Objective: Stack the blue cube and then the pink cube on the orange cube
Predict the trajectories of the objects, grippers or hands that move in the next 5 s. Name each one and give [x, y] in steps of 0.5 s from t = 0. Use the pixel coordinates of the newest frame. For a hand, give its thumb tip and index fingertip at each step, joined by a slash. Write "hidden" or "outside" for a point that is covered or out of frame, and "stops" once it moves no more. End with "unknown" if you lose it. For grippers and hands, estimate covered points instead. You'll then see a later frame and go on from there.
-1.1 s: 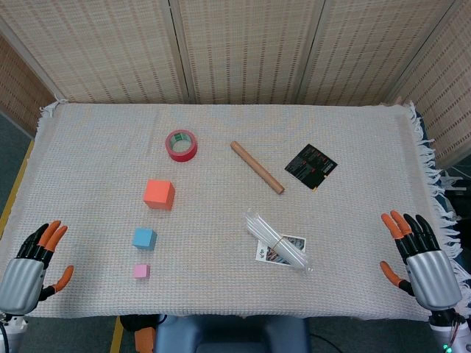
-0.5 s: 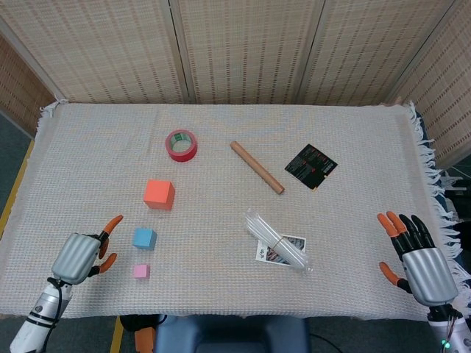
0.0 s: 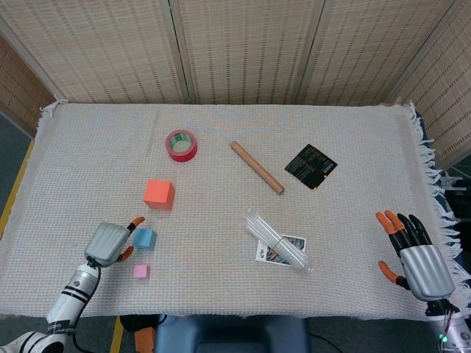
blue cube: [145, 238] [146, 238] [143, 229] [139, 208] [155, 189] [158, 183] [160, 188] stops
left hand: [132, 248]/[144, 218] [136, 247]/[145, 225] [135, 239]/[141, 218] [131, 219]/[135, 197] [147, 200]/[151, 178] [150, 193]/[154, 172] [152, 196]/[157, 176] [148, 196]/[155, 176] [149, 198]/[156, 175] [149, 207]/[159, 171] [123, 269]/[129, 233]
right hand: [380, 263]/[378, 213] [379, 263]/[375, 214] [379, 263]/[375, 214] [379, 261]/[375, 213] [382, 260]/[379, 210] [384, 261]/[381, 212] [381, 263]/[378, 214] [380, 265]/[377, 215] [380, 265]/[376, 216] [380, 267]/[375, 217] [377, 272]/[370, 222]

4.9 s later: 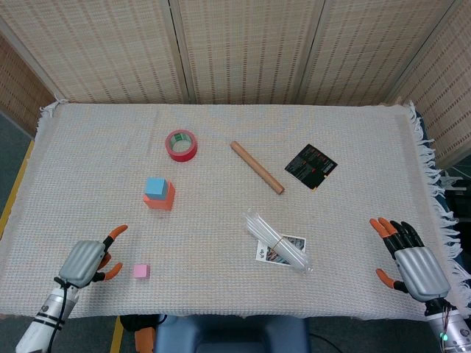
pink cube: [141, 271] [141, 271] [141, 271] [142, 270] [128, 235] [135, 199] [145, 183] [152, 183] stops
left hand: [121, 264]/[127, 227] [132, 290]/[140, 257] [135, 282]/[140, 263] [135, 277]/[139, 262] [121, 243]/[124, 228] [128, 206]/[132, 191] [137, 190]/[141, 175] [145, 190]/[150, 175] stops
right hand: [378, 271]/[371, 220] [373, 278]/[364, 228] [376, 279]/[366, 229] [377, 278]/[368, 228] [376, 273]/[369, 222] [378, 263]/[374, 214] [384, 257]/[385, 208] stops

